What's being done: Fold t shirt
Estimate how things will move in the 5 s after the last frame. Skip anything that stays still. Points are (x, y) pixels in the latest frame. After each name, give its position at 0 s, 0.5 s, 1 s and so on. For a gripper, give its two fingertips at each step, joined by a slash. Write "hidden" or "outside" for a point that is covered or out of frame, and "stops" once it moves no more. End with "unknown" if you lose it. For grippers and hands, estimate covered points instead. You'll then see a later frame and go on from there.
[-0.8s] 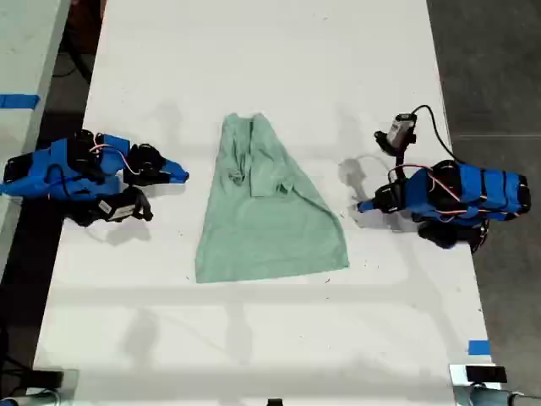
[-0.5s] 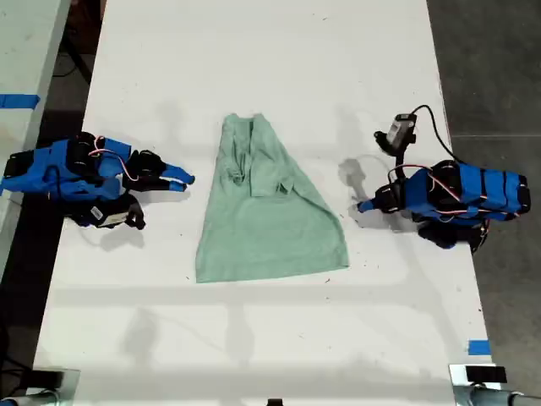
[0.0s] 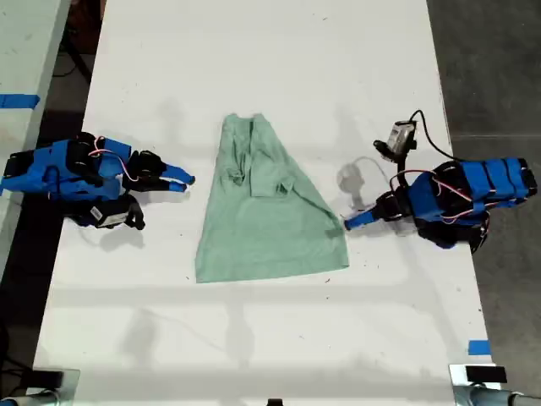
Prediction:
robot's left gripper: (187, 191)/(191, 187) (187, 191)/(191, 187) (187, 191)/(191, 187) (187, 175)/(191, 174) (187, 172)/(191, 171) (187, 172)/(191, 171) (187, 172)/(191, 171) (187, 169)/(191, 168) (187, 171)/(191, 170) stops
robot's right gripper: (362, 221)/(350, 223) (353, 235)/(336, 237) (338, 233)/(333, 234) (339, 219)/(338, 220) (290, 236)/(289, 237) (282, 235)/(269, 240) (343, 216)/(333, 218) (365, 216)/(363, 216) (363, 213)/(361, 213) stops

